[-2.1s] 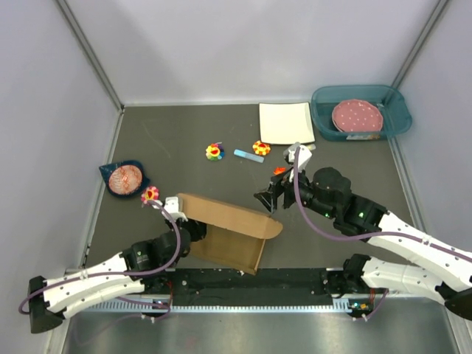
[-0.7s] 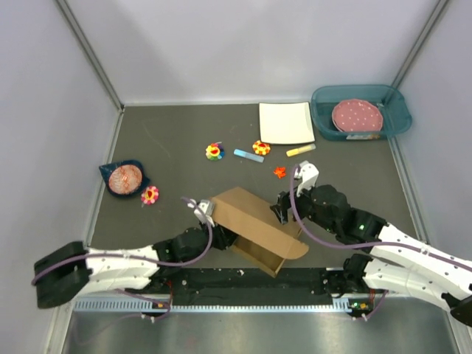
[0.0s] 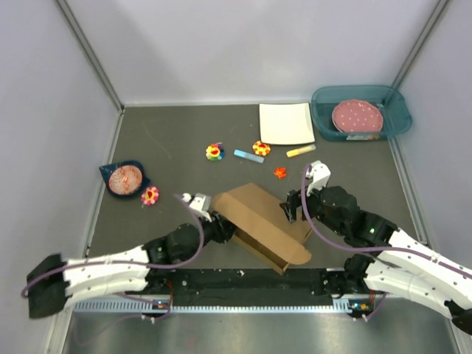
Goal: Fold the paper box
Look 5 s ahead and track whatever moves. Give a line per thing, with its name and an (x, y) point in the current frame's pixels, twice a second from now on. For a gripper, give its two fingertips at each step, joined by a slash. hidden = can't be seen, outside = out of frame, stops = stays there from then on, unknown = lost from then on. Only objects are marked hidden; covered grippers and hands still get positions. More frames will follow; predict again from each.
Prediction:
brown cardboard box: (261, 227) (260, 227) (260, 227) (260, 227) (260, 227) (258, 229) (255, 224) (254, 218) (254, 219) (251, 221) (250, 222)
robot's left gripper: (233, 218)/(240, 220) (225, 233)/(230, 236) (237, 269)/(237, 270) (237, 196)/(249, 204) (223, 200)/(237, 201) (229, 207)/(241, 207) (223, 215)/(234, 214) (215, 208)/(228, 206) (214, 211)/(227, 209) (213, 212)/(226, 211) (213, 214)/(225, 212)
robot's right gripper: (281, 202)/(301, 191) (281, 200)/(301, 190) (279, 201)/(300, 191) (289, 208)/(315, 205) (292, 225)/(316, 229) (283, 231)/(304, 239) (274, 216)/(298, 220) (277, 199)/(300, 201) (274, 223)/(296, 223) (266, 228)/(287, 229) (269, 224)/(291, 226)

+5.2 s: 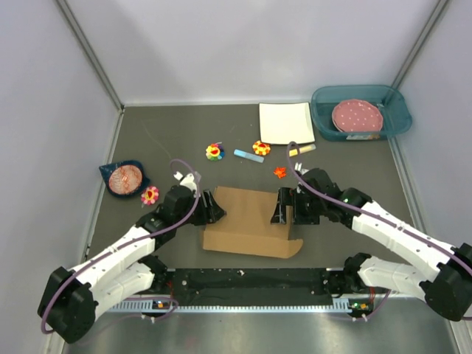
brown cardboard box: (249, 222) (249, 224) (251, 223) (252, 214) (253, 209) (253, 209) (254, 208) (256, 205) stops
robot's left gripper: (213, 214)/(225, 213) (216, 215)/(226, 214) (221, 209)/(229, 207) (223, 203)/(231, 201) (213, 206)/(226, 204) (208, 203)/(220, 201) (210, 212)/(223, 209) (214, 205)/(224, 204) (217, 202)/(225, 200) (218, 201)/(226, 199) (207, 201)/(207, 201)
robot's right gripper: (272, 222)/(294, 222) (284, 234)/(289, 234) (279, 233)/(294, 234) (284, 216)/(299, 220) (289, 203)/(306, 207) (288, 204)/(305, 207) (286, 203)/(301, 206) (288, 203)/(304, 206) (287, 191)/(298, 194) (287, 195)/(300, 198) (308, 198)/(308, 198)

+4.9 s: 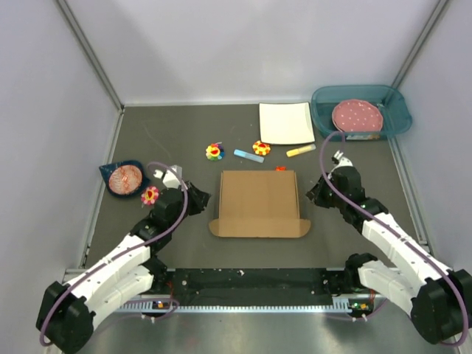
robot's left gripper: (207, 195)/(209, 194) (210, 209)/(210, 209) (219, 208)/(219, 208) (219, 205)/(219, 205) (211, 202)/(211, 202) (212, 212)/(212, 212) (218, 211)/(218, 211) (217, 199)/(217, 199) (217, 192)/(217, 192) (211, 204)/(211, 204) (179, 204)/(185, 201)
robot's right gripper: (307, 194)/(308, 194) (304, 211)/(304, 211) (301, 210)/(301, 210) (301, 208)/(301, 208) (304, 203)/(304, 203) (301, 213)/(301, 213) (298, 213)/(298, 213) (304, 199)/(304, 199) (305, 200)/(305, 200) (304, 199)/(304, 199) (323, 183)/(334, 185)

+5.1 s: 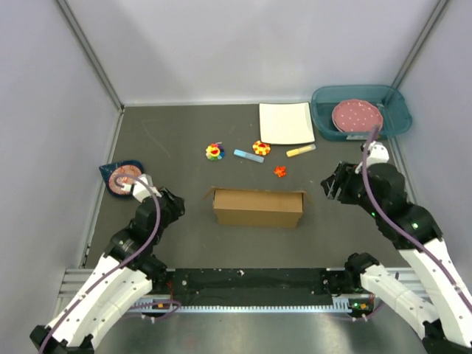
robot's left gripper: (173, 203)/(182, 199) (157, 194)/(171, 186) (164, 188)/(179, 185) (169, 190)/(185, 188) (177, 189)/(192, 190) (195, 194)/(207, 199) (197, 190)/(210, 196) (203, 190)/(212, 195) (211, 193)/(211, 193) stops
robot's right gripper: (322, 182)/(339, 183) (308, 203)/(323, 197) (305, 202)/(316, 199) (308, 200)/(313, 199) (308, 200)/(310, 199) (307, 199)/(308, 198) (306, 199)/(308, 198) stops

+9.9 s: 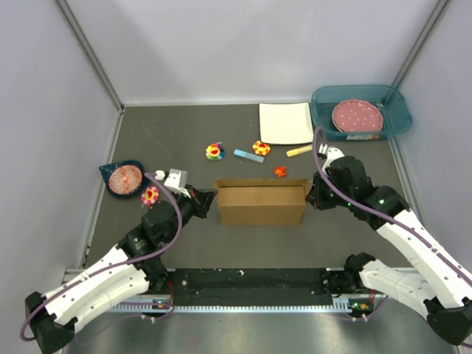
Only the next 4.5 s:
robot's right gripper: (306, 199)/(306, 199) (306, 199)/(306, 199) (305, 199)/(305, 199) (305, 199)/(305, 199) (304, 199)/(305, 199) (304, 200)/(308, 200) (308, 202)/(321, 200) (307, 192)/(311, 192) (309, 192)/(309, 192) (308, 197)/(308, 197)

